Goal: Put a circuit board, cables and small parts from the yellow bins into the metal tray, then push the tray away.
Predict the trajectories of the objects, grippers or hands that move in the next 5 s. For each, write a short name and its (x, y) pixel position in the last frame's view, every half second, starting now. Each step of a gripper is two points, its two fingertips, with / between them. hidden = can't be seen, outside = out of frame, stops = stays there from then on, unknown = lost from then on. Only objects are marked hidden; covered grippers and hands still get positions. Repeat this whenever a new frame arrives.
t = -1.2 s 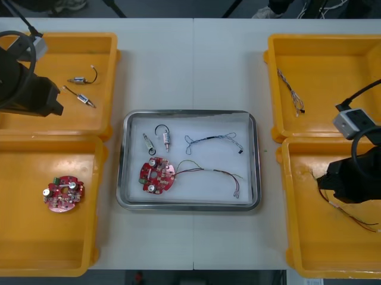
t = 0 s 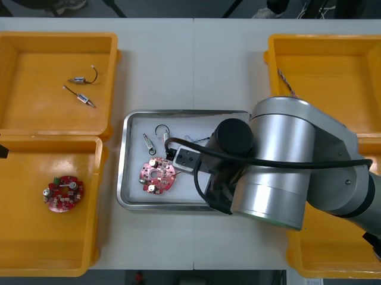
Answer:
metal tray: (189, 160) (189, 160) (189, 160) (189, 160) (189, 151) (191, 136) (192, 119) (192, 97) (189, 77) (190, 65) (191, 55)
right gripper: (208, 190)/(211, 184) (197, 196)/(198, 190) (188, 202)/(188, 196) (186, 204)/(186, 199) (186, 196)/(186, 191) (187, 179)/(187, 175) (188, 160)/(188, 156) (185, 135)/(185, 131) (187, 115)/(187, 110) (190, 105)/(190, 101) (192, 97)/(193, 92)

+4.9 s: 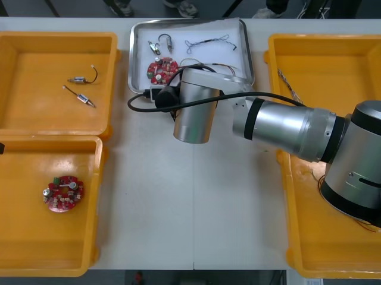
right gripper: (192, 97)/(193, 93) (193, 94)/(194, 89) (194, 91)/(196, 86) (210, 97)/(212, 92) (251, 116)/(253, 111) (302, 137)/(301, 131) (324, 155)/(323, 147) (346, 172)/(345, 164) (368, 189)/(367, 181) (369, 193)/(368, 185) (369, 193)/(368, 185)

